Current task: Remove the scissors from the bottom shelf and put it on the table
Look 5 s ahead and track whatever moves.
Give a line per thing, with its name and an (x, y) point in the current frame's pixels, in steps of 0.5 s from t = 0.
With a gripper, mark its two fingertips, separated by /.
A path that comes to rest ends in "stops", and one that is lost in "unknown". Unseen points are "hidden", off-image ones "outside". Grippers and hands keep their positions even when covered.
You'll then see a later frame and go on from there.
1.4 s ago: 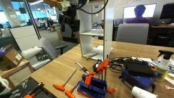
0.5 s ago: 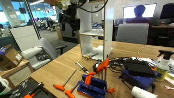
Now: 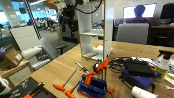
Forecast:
gripper: (72, 37)/(64, 32) (68, 37)/(64, 33) (70, 42)/(66, 39) (78, 49)/(74, 46) (83, 51)/(80, 47) (88, 52)/(85, 49) (89, 54)/(86, 51) (90, 56)/(87, 53) (92, 57)/(89, 54) (94, 57)/(91, 54) (95, 58)/(92, 56)

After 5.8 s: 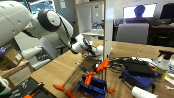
yellow-handled scissors: (92, 57) (89, 58) (86, 59) (82, 60) (61, 58) (49, 62) (56, 64) (59, 66) (60, 68) stops
gripper: (96, 57)/(95, 56) (96, 58)/(96, 57) (94, 61)/(94, 60) (86, 59)/(86, 59) (65, 58)/(64, 57) (54, 62)/(53, 61) (61, 63)/(60, 63) (64, 65)/(62, 64) (64, 66)/(62, 65) (65, 64)/(60, 62) (65, 54)/(60, 54)

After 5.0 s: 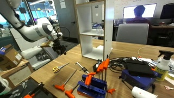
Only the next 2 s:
gripper: (65, 54)/(60, 54) (70, 45)/(63, 47) (73, 42)/(64, 43) (65, 40)/(58, 35) (63, 39)/(57, 34)

